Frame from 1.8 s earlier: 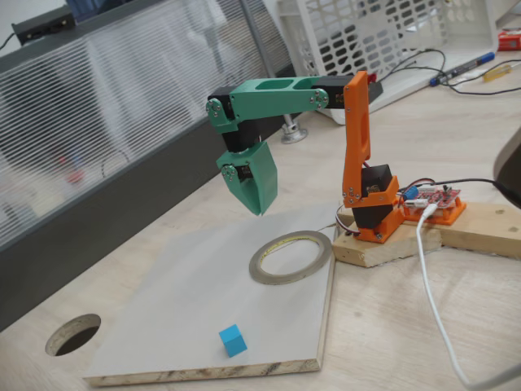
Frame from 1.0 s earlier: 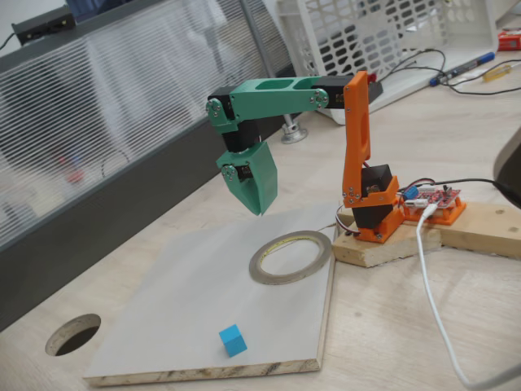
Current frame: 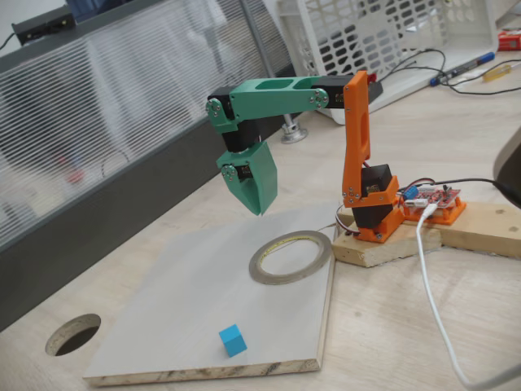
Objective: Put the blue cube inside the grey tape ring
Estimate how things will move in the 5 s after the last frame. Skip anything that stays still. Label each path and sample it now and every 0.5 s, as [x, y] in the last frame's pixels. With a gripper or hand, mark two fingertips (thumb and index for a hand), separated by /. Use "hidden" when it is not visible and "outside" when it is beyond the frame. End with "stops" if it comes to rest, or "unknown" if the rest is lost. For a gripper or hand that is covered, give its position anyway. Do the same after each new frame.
gripper: [269, 222]/[271, 219] [260, 244]/[261, 242] [283, 278]/[281, 276] [283, 279]/[281, 277] [261, 291]/[260, 289] [242, 290]/[241, 288] [234, 314]/[233, 311] [233, 314]/[232, 311] [255, 304]/[249, 295] [250, 292]/[228, 260] [250, 291]/[228, 259]

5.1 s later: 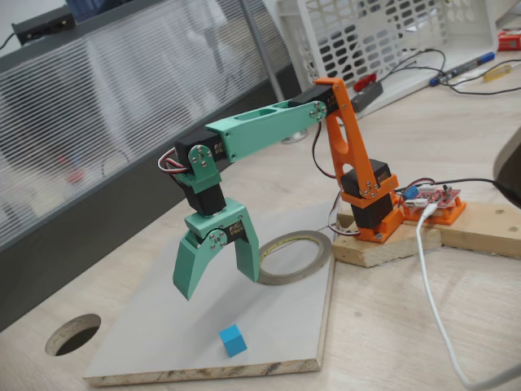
blue cube: [233, 340] [233, 340] [233, 340] [233, 340] [240, 336] [242, 336] [242, 335] [240, 336] [240, 335] [224, 306] [201, 261]
gripper: [250, 291]/[228, 259] [254, 328]/[231, 288] [268, 341]/[231, 303] [270, 343]/[234, 307] [264, 348]/[253, 333] [264, 348]/[253, 333] [264, 348]/[254, 334] [254, 357]/[244, 342] [253, 356]/[249, 350] [226, 326]/[222, 320] [196, 277]/[198, 271]

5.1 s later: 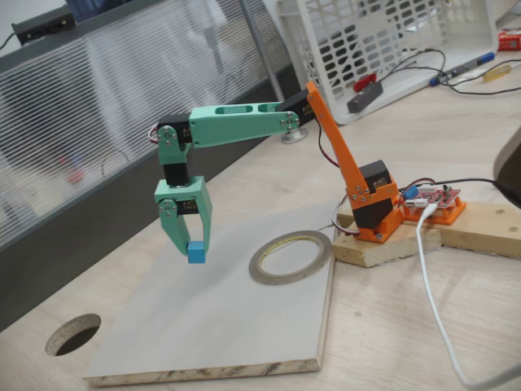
blue cube: [196, 252] [250, 243] [274, 241] [274, 242] [275, 243] [275, 242] [276, 240] [281, 243] [286, 246] stops
gripper: [197, 266]/[200, 261] [253, 256]/[255, 250] [274, 255]/[276, 250] [276, 256]/[277, 250] [275, 256]/[277, 250] [275, 256]/[277, 250] [275, 251]/[278, 246] [293, 257]/[295, 251] [294, 257]/[296, 251] [294, 253]/[297, 248] [294, 254]/[299, 243]

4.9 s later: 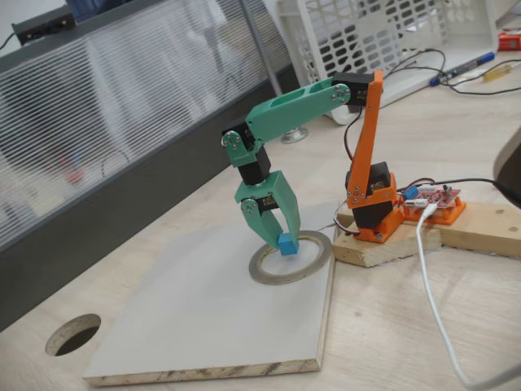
human hand: outside outside outside outside outside outside outside outside outside [300, 218]/[277, 221] [300, 184]/[287, 167]
gripper: [294, 253]/[297, 247] [291, 247]/[307, 213] [286, 244]/[304, 210] [250, 230]/[270, 203] [252, 234]/[253, 232] [278, 218]/[280, 216] [263, 208]/[264, 206] stops

